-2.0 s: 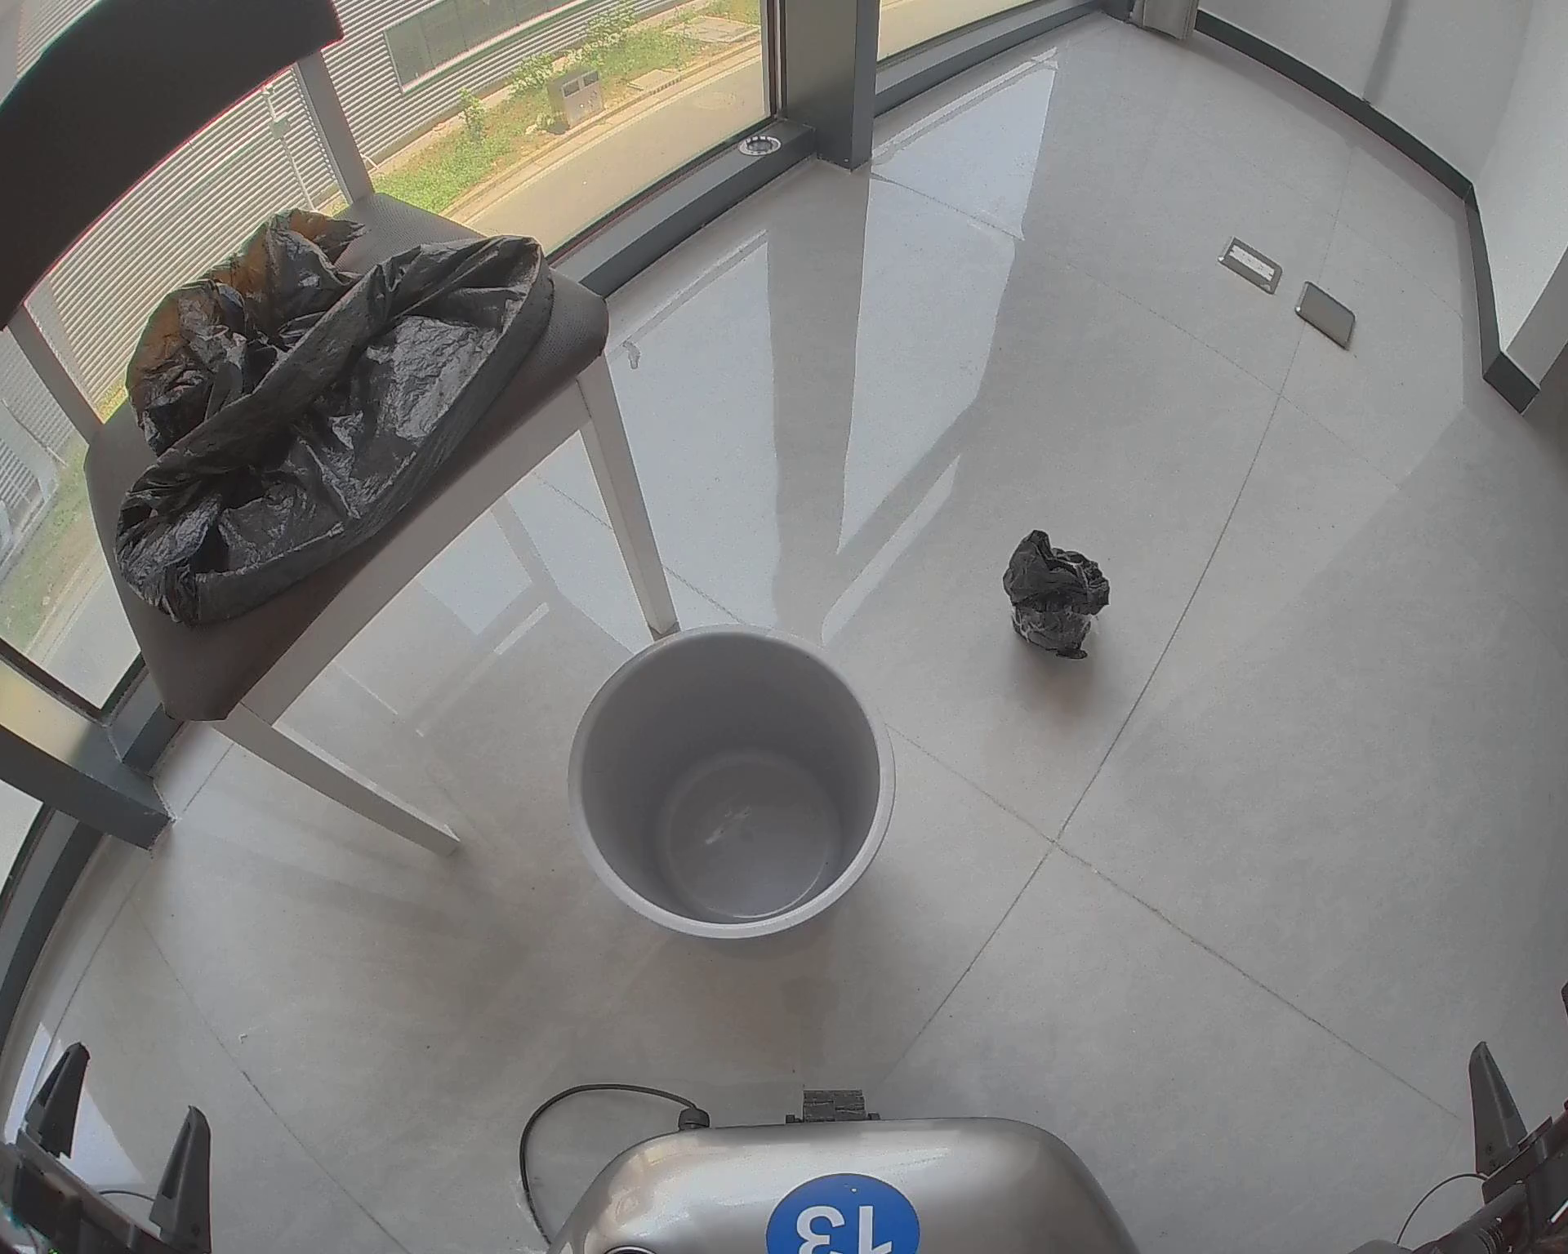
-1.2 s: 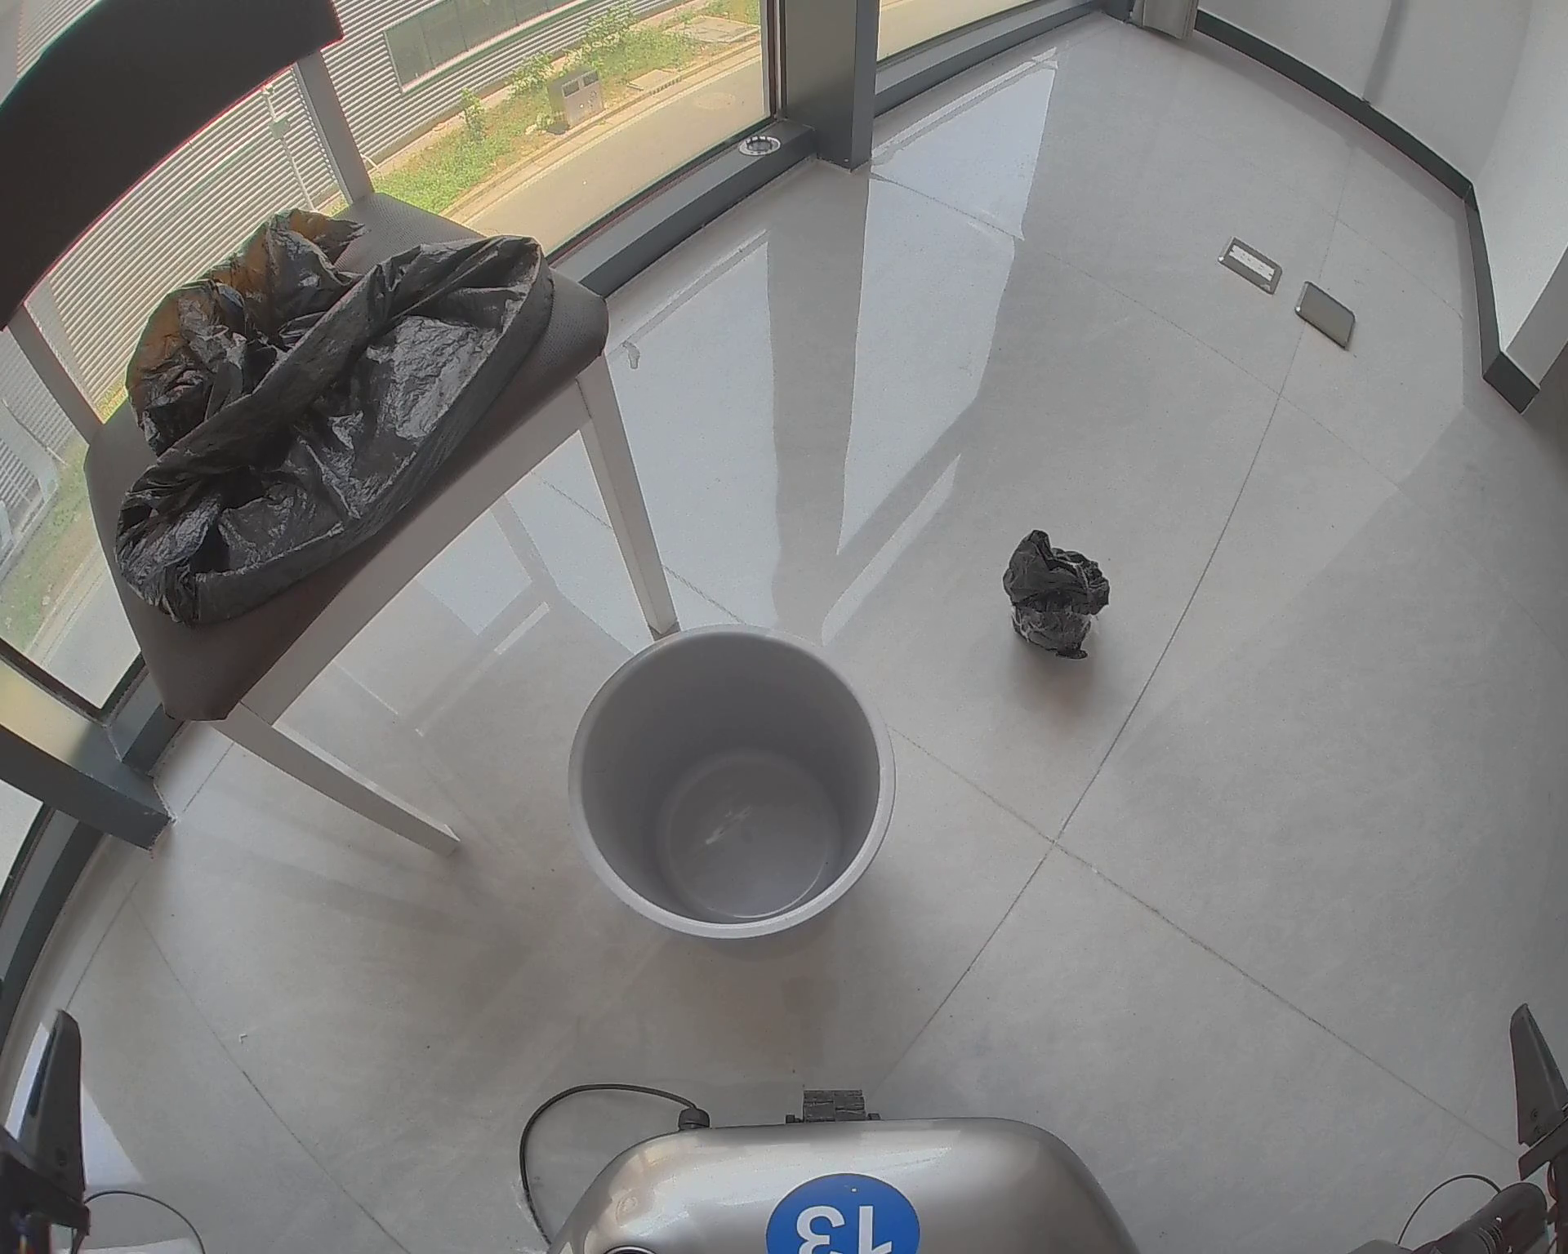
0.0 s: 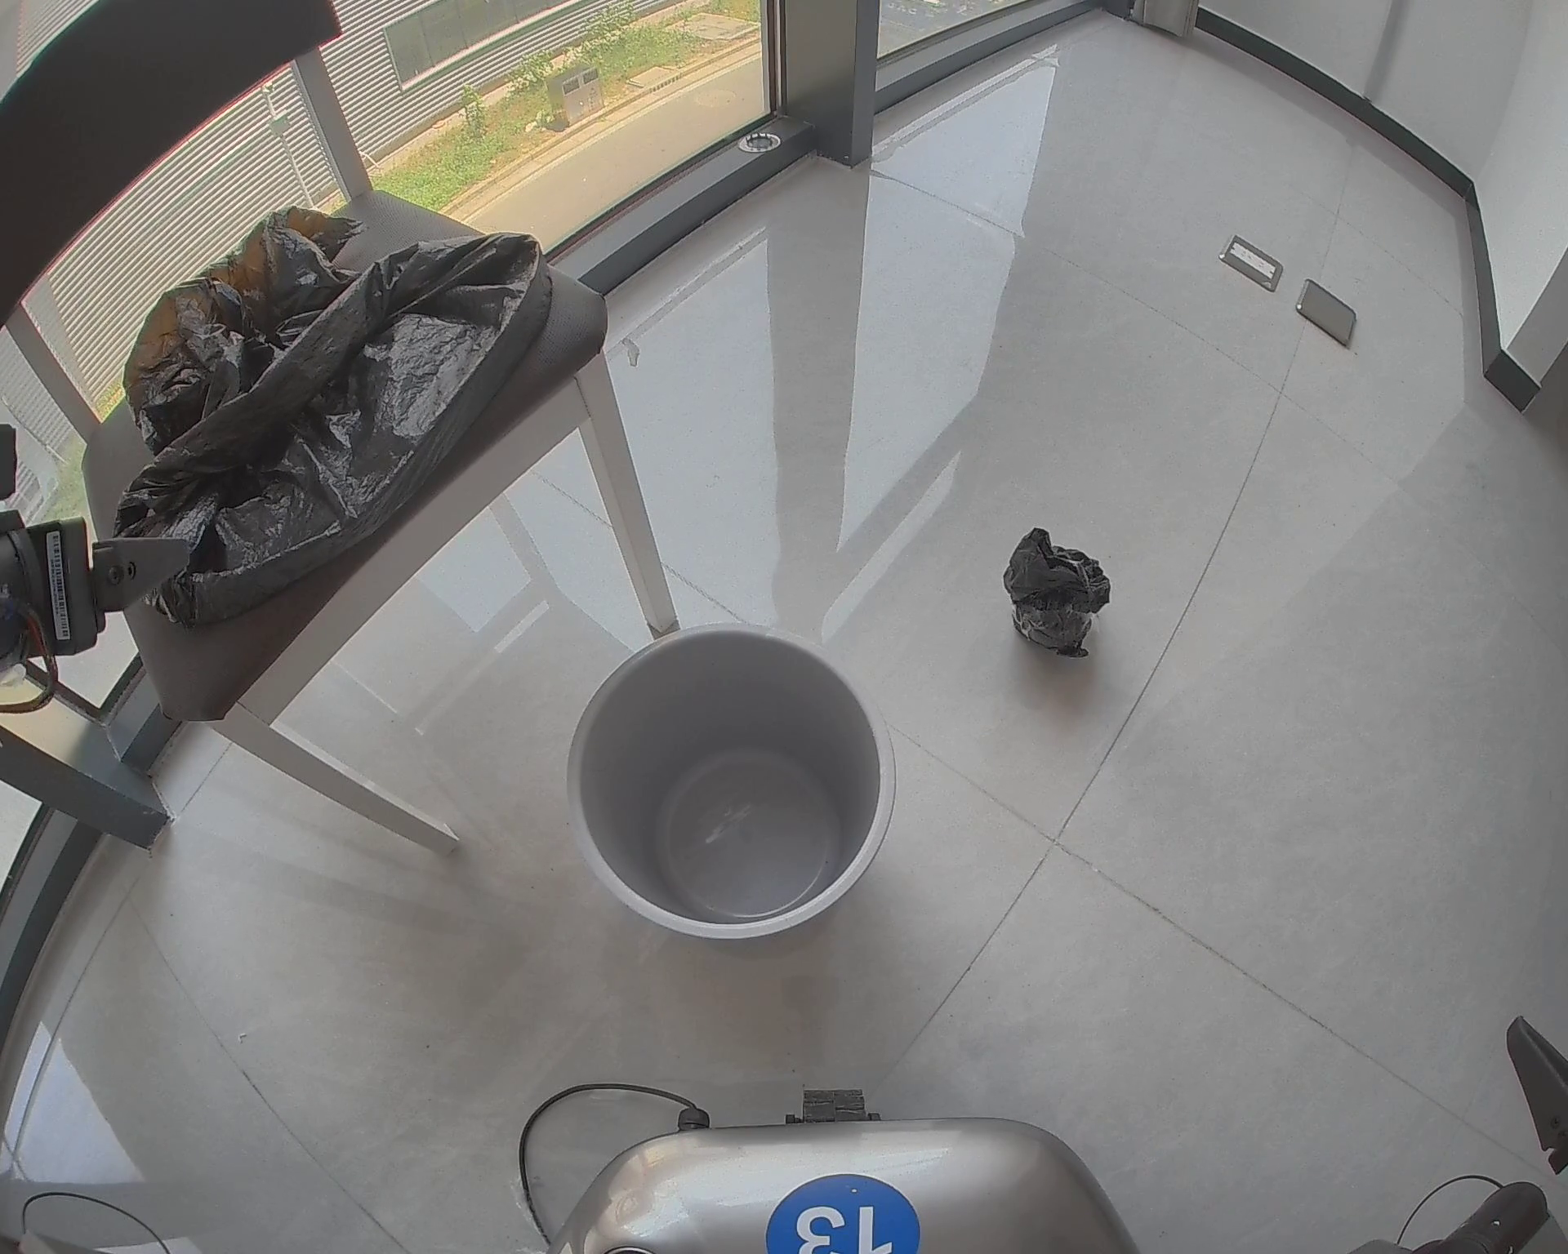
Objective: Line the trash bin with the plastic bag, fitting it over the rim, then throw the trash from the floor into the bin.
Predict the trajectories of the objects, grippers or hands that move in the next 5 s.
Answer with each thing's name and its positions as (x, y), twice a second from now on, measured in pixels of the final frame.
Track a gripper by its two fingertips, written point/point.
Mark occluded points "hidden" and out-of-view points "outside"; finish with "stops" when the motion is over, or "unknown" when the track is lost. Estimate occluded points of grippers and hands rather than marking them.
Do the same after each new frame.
black plastic bin liner: (336, 411) (336, 411) (336, 411) (336, 411) (340, 410) (362, 402) (393, 394) (432, 393) (510, 338) (644, 306) (733, 338)
robot's left gripper: (73, 571)/(183, 559) (73, 558)/(182, 532) (85, 549)/(193, 520) (80, 565)/(186, 536) (135, 554)/(146, 551) (212, 517)/(216, 517) (206, 496)/(211, 496) (297, 395)/(303, 394) (414, 98)/(423, 94) outside outside
robot's right gripper: (1517, 1017)/outside (1521, 1017)/outside (1536, 1007)/outside (1538, 1007)/outside (1543, 1003)/outside (1536, 1009)/outside (1517, 1028)/outside (1494, 1034)/(1556, 911) (1473, 988)/(1531, 872) (1337, 825)/(1405, 745) (1140, 643)/(1221, 579)

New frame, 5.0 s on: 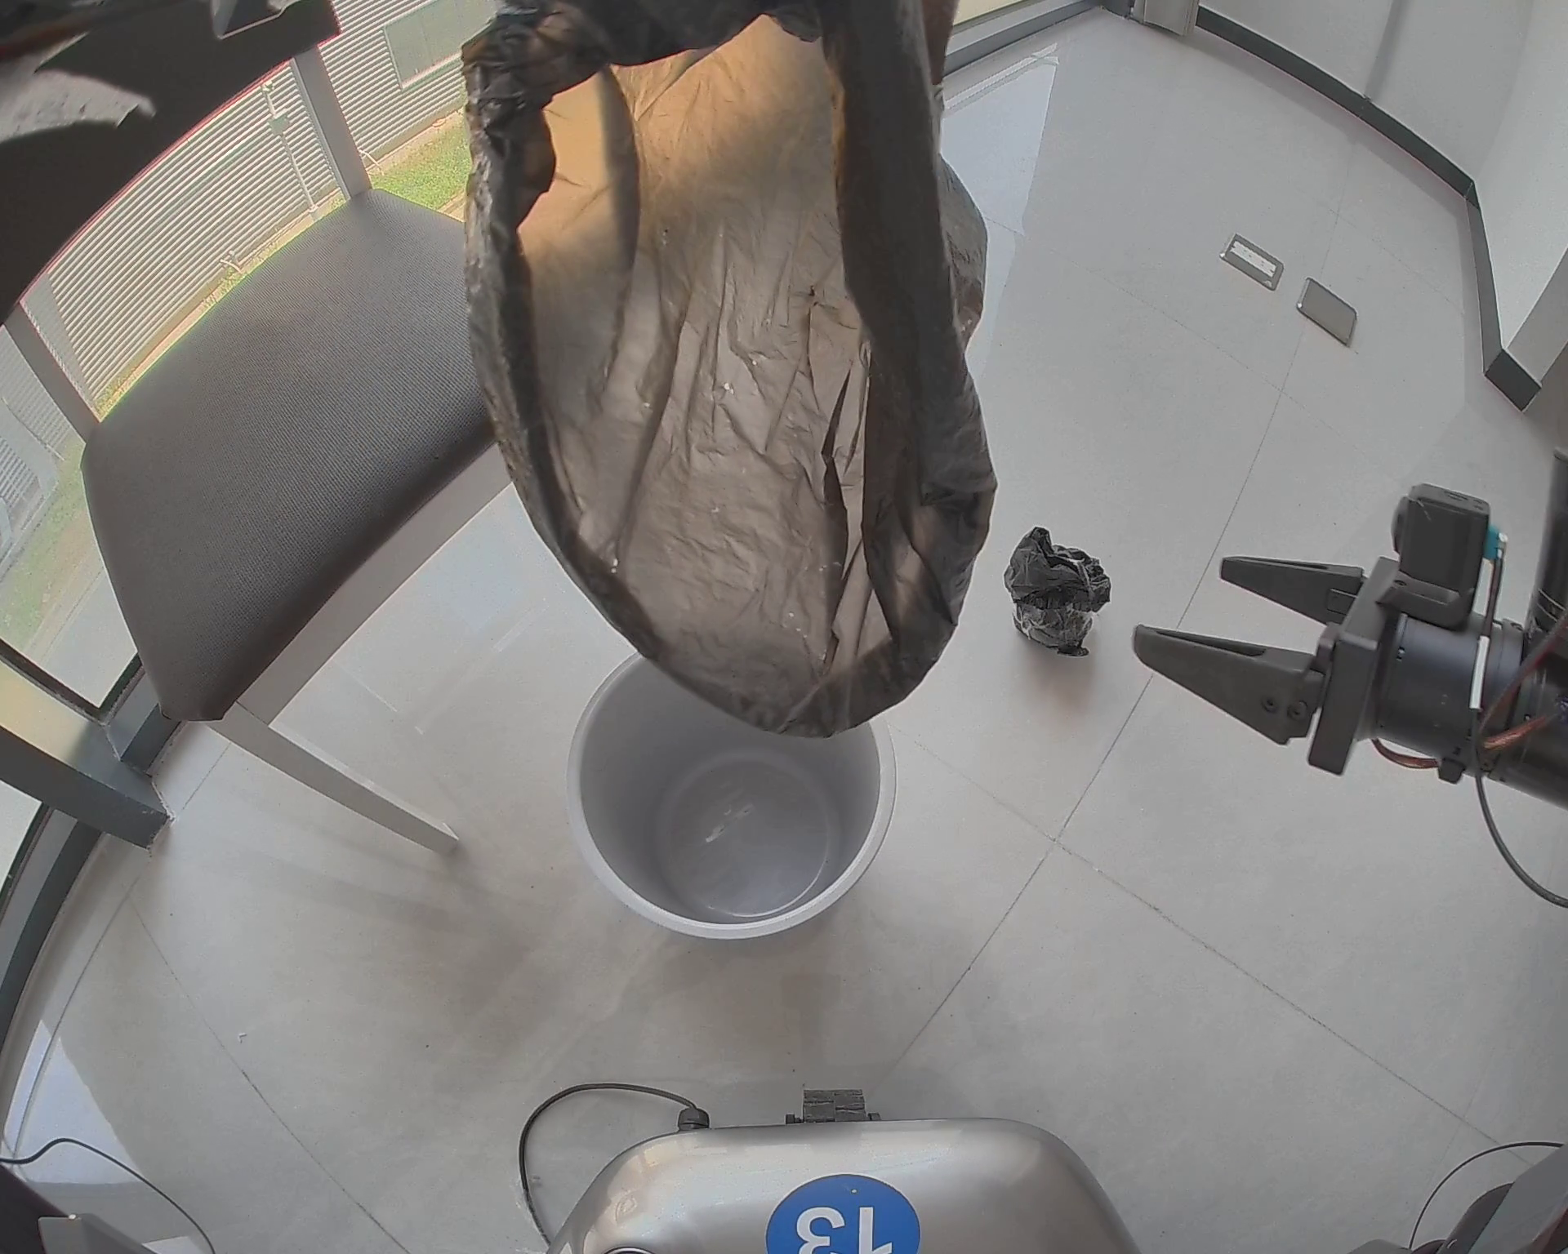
black plastic bin liner: (733, 338) (748, 298) (761, 284) (768, 293) (769, 291) (804, 299) (848, 531) (694, 715) (668, 798) (761, 831) (829, 853)
robot's left gripper: outside outside outside outside outside outside (714, 270)/(727, 270) (361, 555)/(369, 558) (286, 611)/(293, 614) (547, 641)/(556, 643) (665, 685)/(673, 686)
robot's right gripper: (1140, 643)/(1221, 579) (962, 733)/(1060, 637) (879, 586)/(989, 520) (816, 556)/(932, 499) (819, 556)/(926, 505) (873, 546)/(879, 543) (981, 741)/(987, 736) (928, 949)/(933, 942) (784, 982)/(789, 975) (898, 1032)/(903, 1026) (982, 1020)/(987, 1015)

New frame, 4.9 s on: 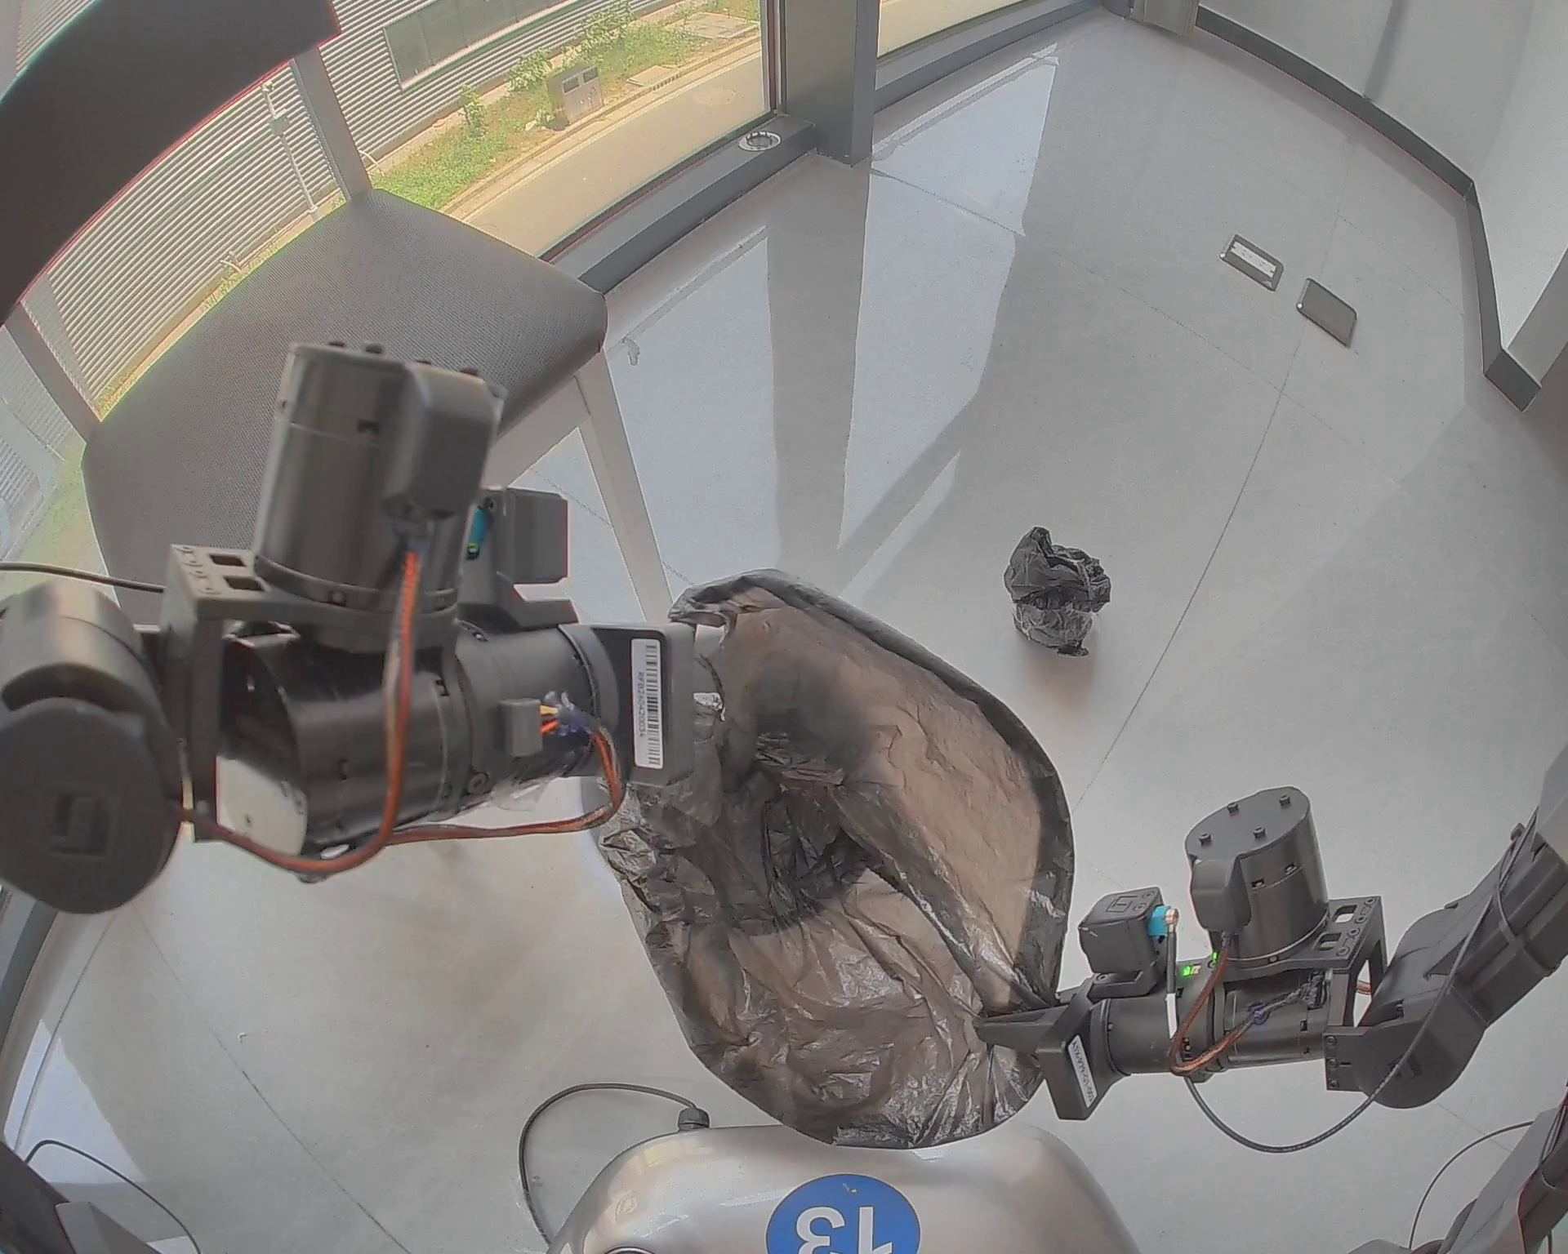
black plastic bin liner: (835, 857) (804, 838) (765, 804) (751, 775) (759, 762) (745, 762) (738, 754) (732, 744) (731, 741) (746, 736) (754, 729)
robot's left gripper: (677, 675)/(685, 676) (604, 674)/(611, 674) (529, 668)/(536, 668) (540, 660)/(546, 660) (561, 624)/(567, 623) (544, 633)/(549, 632) (545, 604)/(551, 602) (495, 595)/(500, 594) (517, 600)/(522, 599) (560, 563)/(565, 562) (592, 525)/(597, 523)
robot's right gripper: (979, 1032)/(983, 1027) (965, 968)/(970, 963) (918, 878)/(924, 875) (912, 826)/(917, 824) (956, 794)/(961, 792) (904, 810)/(932, 799) (871, 816)/(967, 779) (870, 804)/(967, 765) (869, 812)/(967, 771) stops

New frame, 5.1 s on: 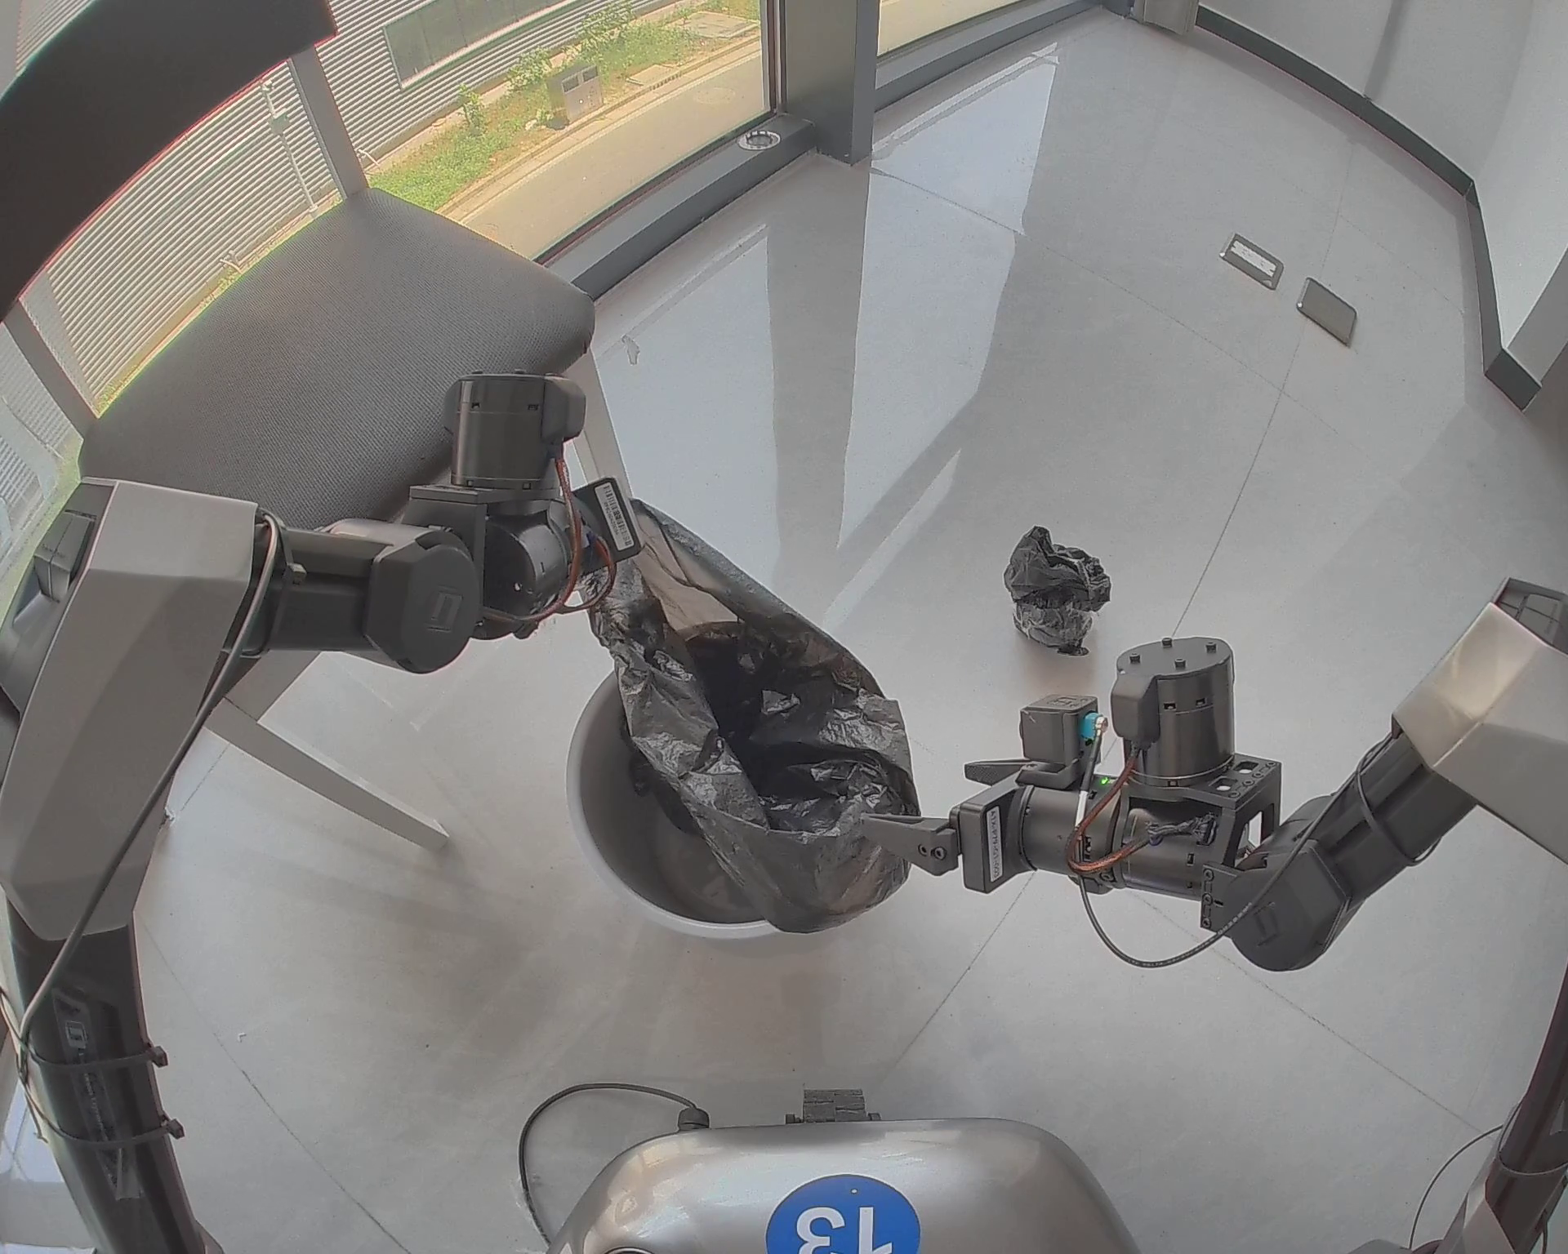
black plastic bin liner: (755, 727) (746, 729) (743, 722) (740, 713) (726, 747) (729, 762) stops
robot's left gripper: (585, 532)/(590, 530) (546, 567)/(551, 565) (478, 582)/(591, 542) (435, 559)/(561, 522) (382, 623)/(509, 610) (466, 645)/(593, 637) (377, 550)/(515, 526) (351, 503)/(491, 466) (370, 520)/(508, 476) (411, 572)/(549, 531) (436, 590)/(576, 551)
robot's right gripper: (867, 824)/(966, 779) (867, 826)/(967, 781) (860, 830)/(960, 783) (824, 795)/(926, 737) (746, 830)/(850, 755) (740, 836)/(844, 761) (651, 913)/(753, 825) (648, 954)/(744, 866) (693, 911)/(697, 907) (646, 935)/(651, 930) (634, 923)/(671, 887)

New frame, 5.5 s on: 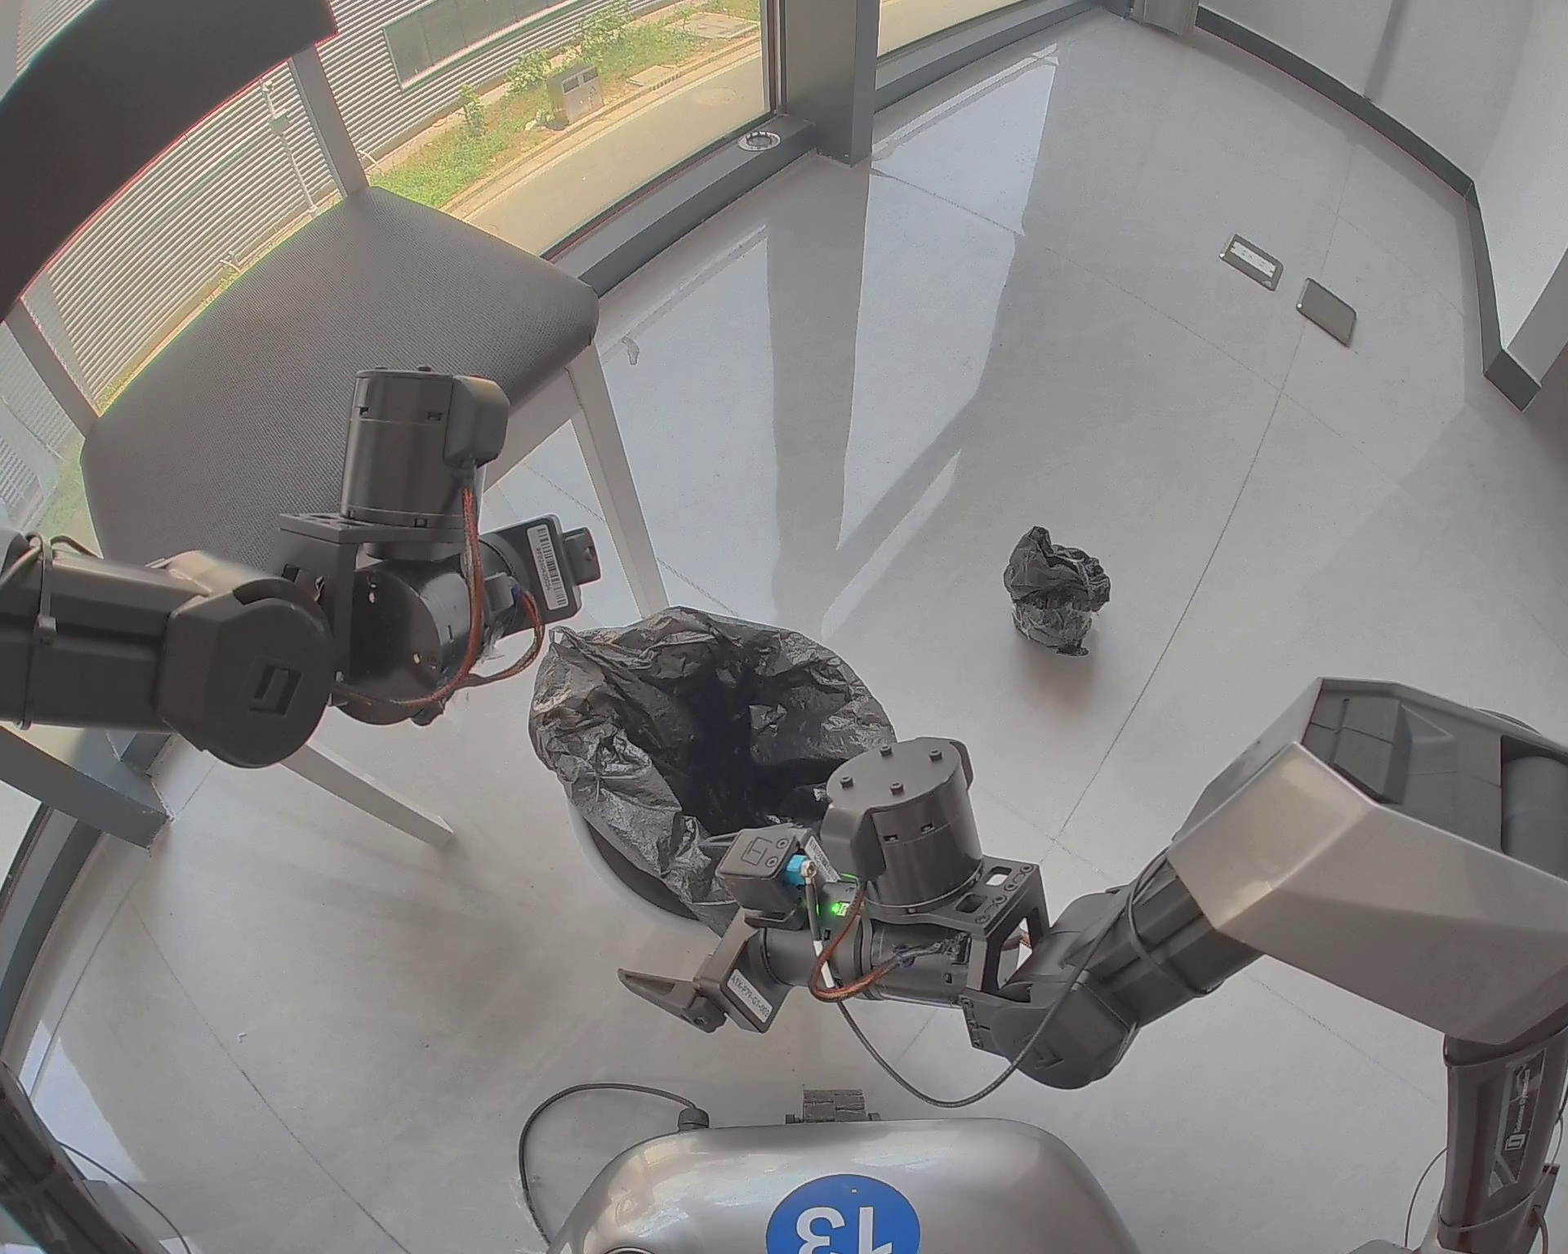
robot's left gripper: (445, 591)/(586, 553) (456, 589)/(600, 552) (464, 585)/(607, 547) (462, 587)/(606, 549) (460, 587)/(604, 549) (459, 588)/(602, 550) (468, 589)/(613, 551) (471, 590)/(616, 550) (474, 591)/(620, 552) (498, 621)/(647, 596) (498, 676)/(648, 664)
robot's right gripper: (625, 976)/(704, 859) (643, 965)/(716, 851) (678, 910)/(682, 905) (615, 945)/(618, 939) (568, 1020)/(638, 907) (628, 930)/(718, 834) (675, 909)/(770, 829) (678, 986)/(768, 898) (673, 911)/(771, 824) (766, 817)/(876, 740) (1021, 714)/(1125, 662)

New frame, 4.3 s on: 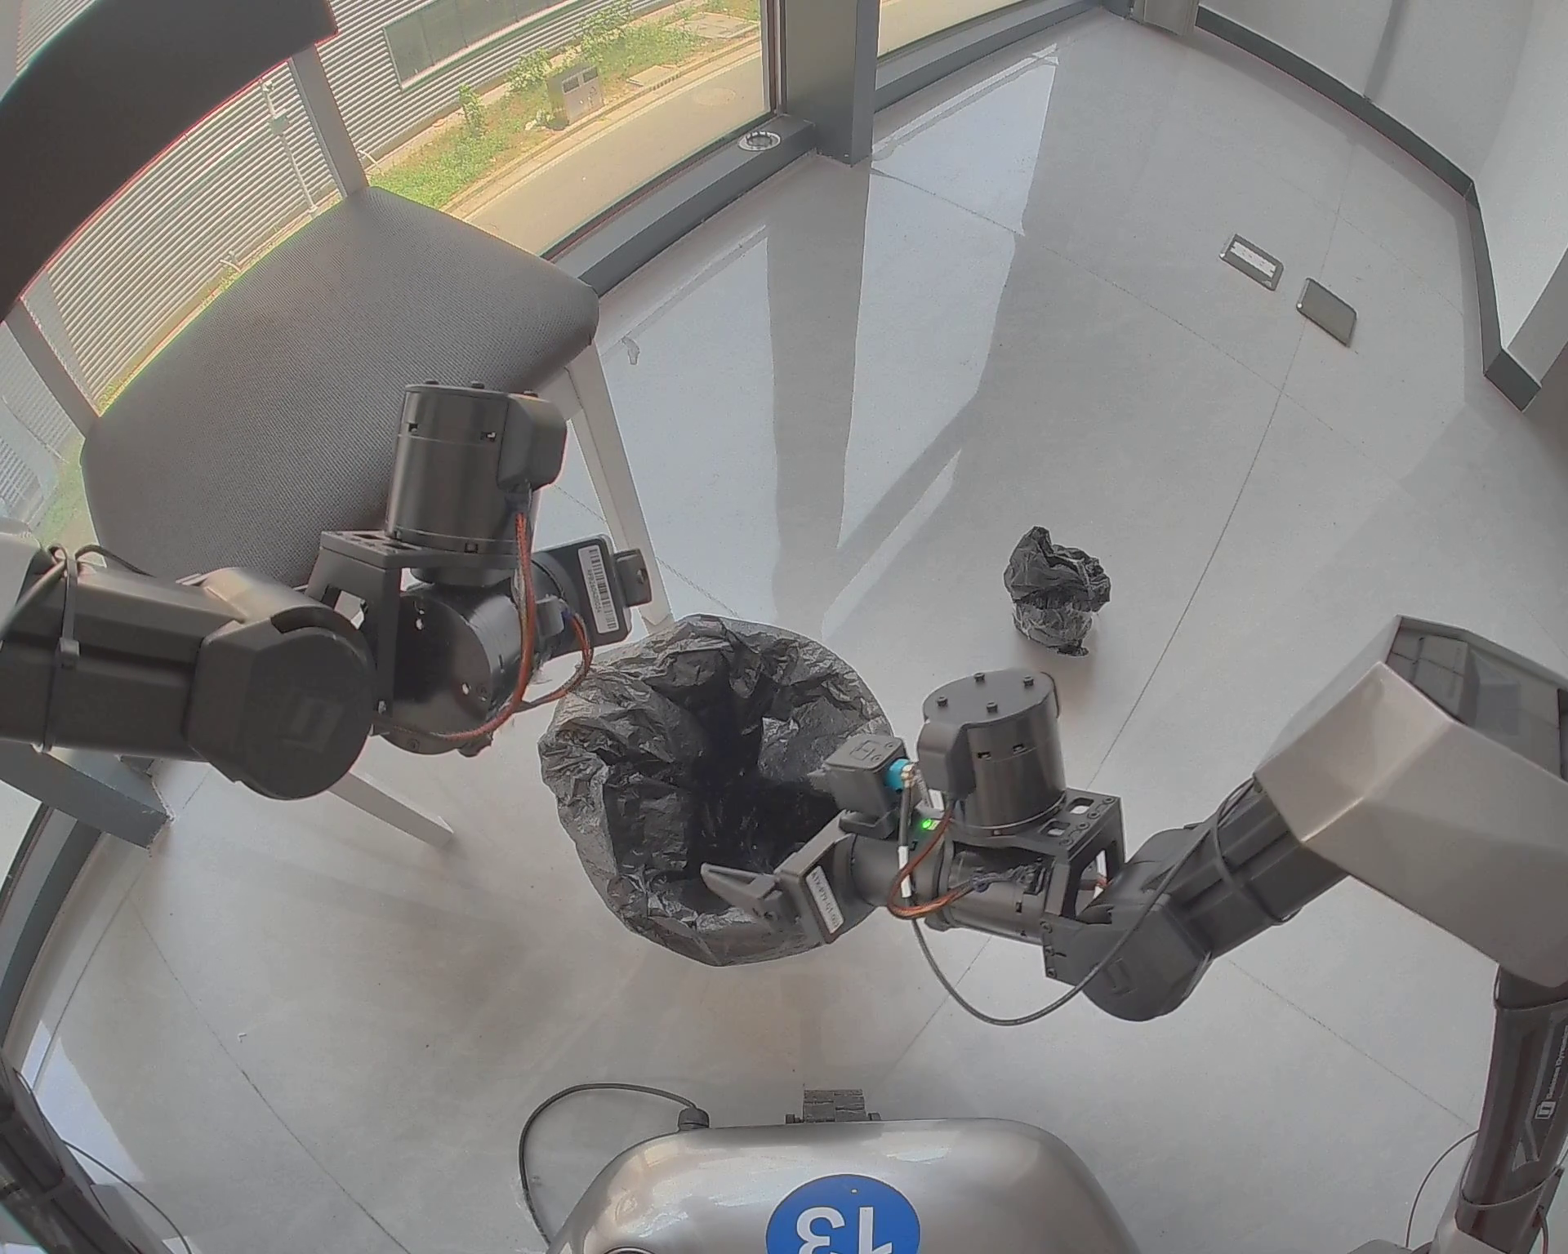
small crumpled black trash wad: (1056, 593) (1056, 593) (1056, 593) (1056, 593) (1056, 593) (1056, 594) (1056, 611) (1068, 599) (1018, 570) (906, 585) (758, 655)
robot's left gripper: (490, 605)/(637, 573) (498, 665)/(648, 650) (519, 693)/(671, 685) (531, 709)/(685, 701) (543, 676)/(700, 663) (562, 626)/(721, 606) (563, 629)/(722, 608) (552, 643)/(711, 623) (516, 684)/(673, 669) (439, 753)/(590, 767) (381, 744)/(530, 757)
robot's right gripper: (710, 874)/(813, 789) (902, 735)/(1013, 677) (1122, 675)/(1218, 629) (1073, 620)/(1165, 583) (1066, 594)/(1152, 564) (1051, 610)/(1111, 591) (1076, 624)/(1080, 623) (1097, 634)/(1101, 632) (1079, 544)/(1084, 541) (961, 594)/(967, 588) (804, 652)/(811, 646)

